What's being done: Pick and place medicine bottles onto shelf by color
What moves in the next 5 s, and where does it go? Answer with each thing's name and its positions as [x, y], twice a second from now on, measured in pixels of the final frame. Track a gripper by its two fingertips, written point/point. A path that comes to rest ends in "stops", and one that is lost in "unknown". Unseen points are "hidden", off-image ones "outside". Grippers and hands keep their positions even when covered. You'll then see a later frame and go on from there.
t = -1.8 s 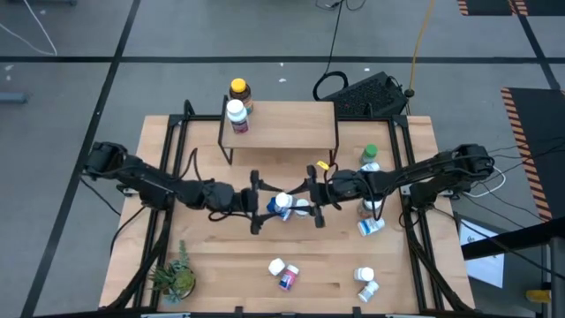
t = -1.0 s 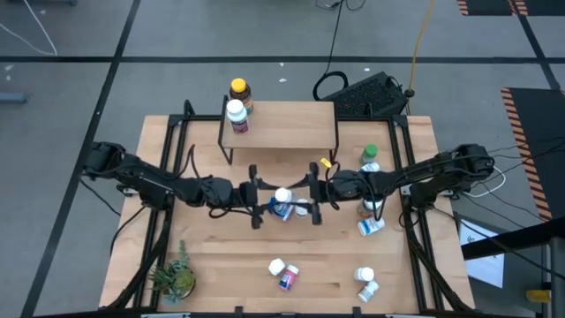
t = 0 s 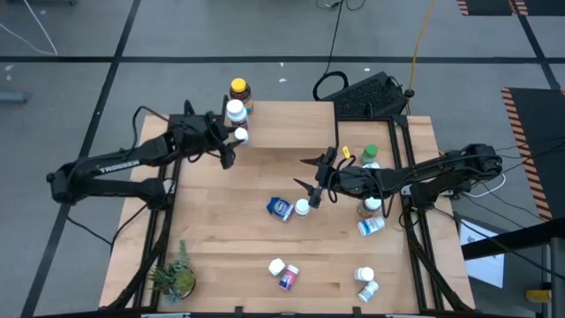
small white bottle with dark label: [302, 208] [302, 208] [302, 208] [302, 208] [302, 208] [302, 208] [301, 208] [301, 207] [296, 183] [289, 156] [282, 130]
robot's left gripper: [240, 131]/[244, 140] [238, 127]/[243, 137] [231, 122]/[238, 136] [234, 134]/[240, 149] [259, 177]/[259, 194] [284, 193]/[282, 212] [307, 200]/[305, 221] [305, 198]/[305, 214] [302, 183]/[303, 195] [281, 109]/[288, 120] [276, 109]/[283, 119]
robot's right gripper: [294, 177]/[300, 160] [294, 178]/[300, 161] [294, 198]/[295, 180] [306, 222]/[302, 205] [305, 217]/[305, 200] [305, 212]/[306, 194] [318, 194]/[322, 176] stops

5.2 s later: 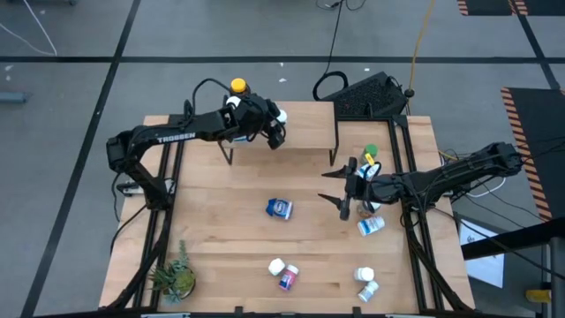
small white bottle with dark label: [279, 119] [279, 124] [279, 126] [279, 126] [279, 126] [279, 126] [275, 117] [267, 102] stops
robot's left gripper: [277, 112]/[284, 123] [276, 111]/[285, 126] [266, 111]/[276, 134] [259, 153]/[268, 170] [258, 162]/[266, 177] [257, 155]/[265, 169] [256, 151]/[264, 165] [255, 148]/[264, 161] [255, 147]/[264, 159] [256, 147]/[265, 160] [259, 151]/[267, 164]
robot's right gripper: [318, 193]/[322, 175] [318, 190]/[322, 173] [313, 166]/[317, 149] [290, 128]/[294, 110] [278, 126]/[279, 108] [279, 127]/[278, 113] [275, 114]/[277, 104] [264, 100]/[268, 90] stops

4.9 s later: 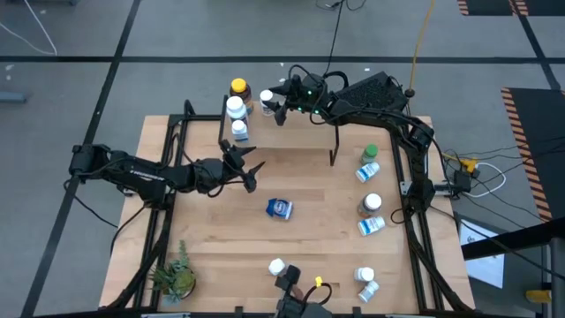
blue bottle with blue cap: [279, 208] [279, 208] [279, 208] [279, 208] [279, 208] [280, 207] [280, 207] [280, 214] [280, 232] [280, 246] [281, 245]
robot's left gripper: [257, 149]/[266, 162] [263, 160]/[268, 176] [265, 184]/[265, 200] [268, 196]/[267, 213] [265, 200]/[268, 217] [264, 201]/[271, 219] [264, 197]/[272, 214] [266, 198]/[272, 211] [265, 190]/[273, 201] [260, 199]/[265, 212] [267, 231]/[264, 247]
robot's right gripper: [263, 100]/[269, 89] [275, 110]/[279, 93] [291, 179]/[289, 161] [294, 201]/[290, 182] [288, 205]/[289, 188] [281, 207]/[286, 192] [283, 218]/[287, 207] [283, 218]/[286, 208] [284, 227]/[284, 216] [289, 226]/[289, 215] [291, 248]/[286, 230]

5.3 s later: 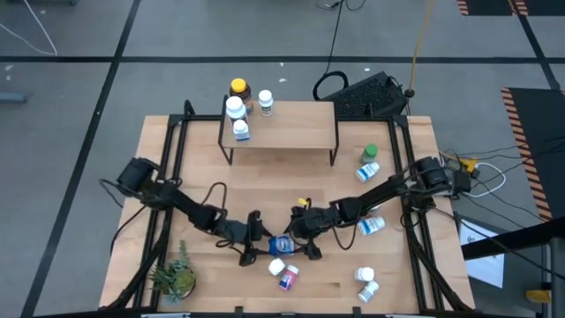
blue bottle with blue cap: [282, 245] [285, 228] [287, 214] [294, 214] [300, 210] [291, 198] [288, 200] [288, 200] [289, 200] [289, 204] [288, 206]
robot's left gripper: [273, 236]/[270, 252] [276, 213]/[279, 228] [279, 209]/[281, 219] [281, 204]/[282, 211] [279, 204]/[280, 210] [288, 195]/[291, 212] [294, 193]/[296, 209] [293, 198]/[295, 211] [294, 196]/[296, 209] [292, 202]/[293, 211] [290, 203]/[291, 213]
robot's right gripper: [289, 253]/[284, 234] [284, 226]/[285, 208] [294, 224]/[296, 206] [301, 227]/[303, 211] [302, 218]/[302, 210] [280, 203]/[281, 192] [278, 203]/[278, 192] [278, 204]/[278, 192] [278, 203]/[278, 192] [283, 208]/[283, 190] [288, 208]/[287, 193]

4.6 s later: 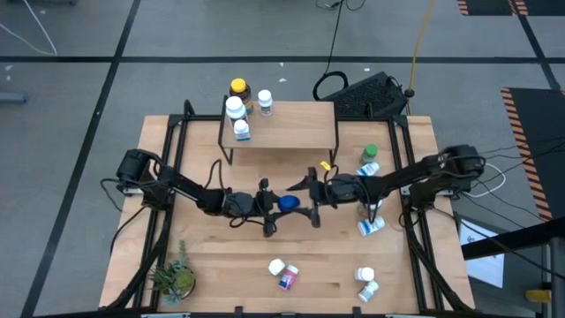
blue bottle with blue cap: [289, 205] [288, 206] [287, 207] [285, 201] [278, 153] [270, 121] [269, 116] [271, 115] [270, 114] [267, 113] [266, 112]
robot's left gripper: [291, 202]/[292, 212] [290, 203]/[291, 213] [290, 203]/[291, 213] [286, 194]/[290, 210] [271, 183]/[279, 202] stops
robot's right gripper: [287, 207]/[287, 189] [288, 208]/[287, 193] [288, 209]/[287, 198] [286, 202]/[285, 191] [279, 168]/[280, 157] [268, 123]/[271, 113] [268, 118]/[271, 108] [272, 115]/[276, 103] [281, 118]/[284, 108] [278, 112]/[280, 108] [280, 109]/[281, 106]

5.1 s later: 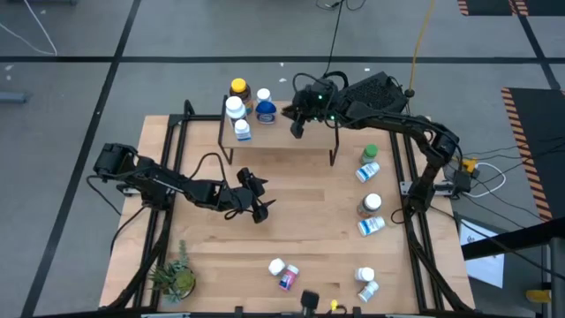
small white square bottle: [276, 266] [276, 266] [276, 266] [276, 266] [276, 266] [276, 266] [276, 266] [276, 266] [275, 254] [275, 230] [270, 180]
robot's left gripper: [268, 182]/[275, 200] [271, 186]/[278, 205] [273, 186]/[279, 205] [270, 185]/[277, 204] [276, 191]/[281, 210] [283, 248]/[277, 271] [278, 247]/[276, 269] [282, 254]/[280, 277] [276, 243]/[276, 260] [276, 233]/[278, 244] [271, 161]/[273, 171]
robot's right gripper: [281, 114]/[282, 111] [286, 184]/[286, 180] [289, 190]/[289, 186] [289, 190]/[288, 186] [290, 207]/[290, 204] [294, 220]/[293, 216] [292, 211]/[291, 207] [292, 213]/[292, 209] [292, 213]/[292, 209] [292, 210]/[292, 206] [304, 190]/[304, 186]

